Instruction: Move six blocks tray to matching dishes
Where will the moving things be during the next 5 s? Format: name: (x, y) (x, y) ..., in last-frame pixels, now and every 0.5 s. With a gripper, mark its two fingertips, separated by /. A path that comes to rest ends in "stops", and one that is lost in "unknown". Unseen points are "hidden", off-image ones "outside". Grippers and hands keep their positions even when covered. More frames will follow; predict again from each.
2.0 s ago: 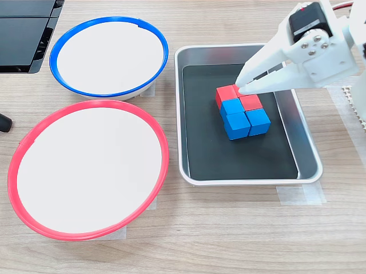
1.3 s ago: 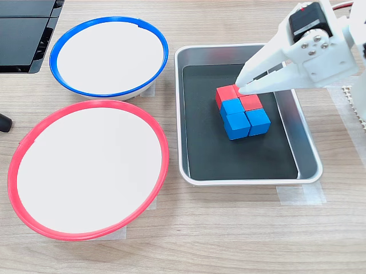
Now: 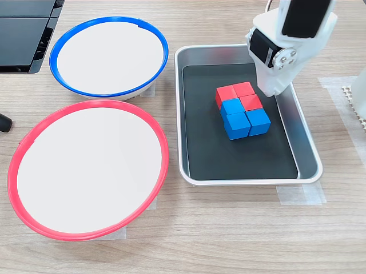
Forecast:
red block: (226, 97) (212, 96) (212, 96) (212, 96) (212, 96) (212, 96) (212, 96) (212, 96) (210, 97) (208, 98) (207, 98)
red block: (244, 93) (230, 93) (230, 93) (230, 93) (230, 93) (230, 93) (230, 93) (230, 93) (184, 122) (122, 161) (74, 191)
red block: (250, 107) (226, 117) (217, 123) stops
blue block: (257, 122) (256, 123) (256, 123) (255, 120) (226, 96) (124, 51) (93, 60) stops
blue block: (237, 126) (226, 135) (222, 142) stops
blue block: (232, 111) (207, 124) (199, 130) stops
gripper: (273, 97)/(273, 97) (230, 112)/(230, 112) (267, 87)/(261, 105) (248, 113)/(259, 137) (217, 94)/(213, 102) (135, 53)/(130, 57) (170, 55)/(170, 56) (240, 80)/(240, 98) (231, 90)/(230, 97) (121, 149)/(110, 152) (148, 107)/(145, 107)

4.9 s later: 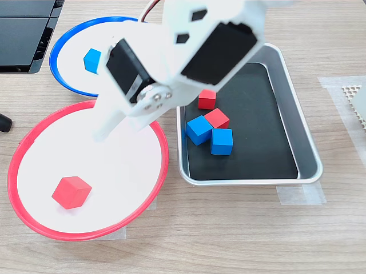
red block: (207, 98) (208, 98) (209, 98) (206, 83) (122, 137) (108, 161) (112, 166) stops
red block: (72, 192) (82, 185) (92, 178) (94, 176) (94, 176) (87, 172) (83, 170) stops
blue block: (222, 142) (222, 142) (222, 142) (222, 142) (222, 142) (222, 142) (222, 142) (222, 142) (216, 136) (186, 110) (156, 83)
gripper: (123, 135)/(107, 138) (226, 63)/(214, 61) (228, 91)/(203, 91) (219, 94)/(210, 95) (112, 130)/(100, 130) (151, 140)/(148, 142) (246, 114)/(242, 122) (251, 131)/(229, 136) (241, 134)/(209, 138) (247, 134)/(238, 136) (149, 36)/(140, 36)

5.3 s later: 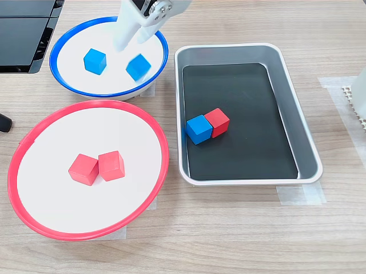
red block: (83, 170) (83, 170) (83, 170) (83, 170) (83, 170) (84, 167) (87, 155) stops
red block: (217, 123) (217, 123) (217, 123) (222, 119) (183, 119) (95, 142) (117, 183) stops
blue block: (138, 67) (116, 72) (103, 74) (103, 74) (103, 74) (103, 74) hidden (103, 74) stops
blue block: (199, 130) (199, 130) (199, 130) (199, 130) (199, 130) (199, 130) (199, 130) (199, 130) (199, 130) (200, 126) (264, 98)
gripper: (137, 47)/(120, 53) (181, 54)/(181, 55) (214, 92)/(233, 112) (213, 116)/(221, 125) (249, 104)/(257, 112) (84, 143)/(74, 148) (146, 114)/(143, 117) (196, 108)/(208, 123) (196, 109)/(213, 129) (194, 124)/(200, 133) (279, 90)/(284, 98)

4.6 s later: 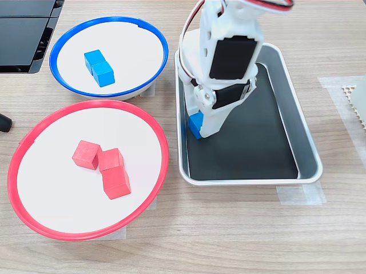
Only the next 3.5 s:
blue block: (103, 74) (103, 74) (103, 74) (98, 76) (94, 77) stops
blue block: (201, 124) (280, 92) (161, 48) (116, 48) (117, 60) stops
gripper: (196, 126)/(201, 134) (277, 87)/(278, 96) (128, 16)/(119, 8) (120, 16)/(109, 9) (201, 65)/(201, 65) (242, 88)/(242, 88) (246, 92)/(246, 92) (246, 92)/(246, 92)

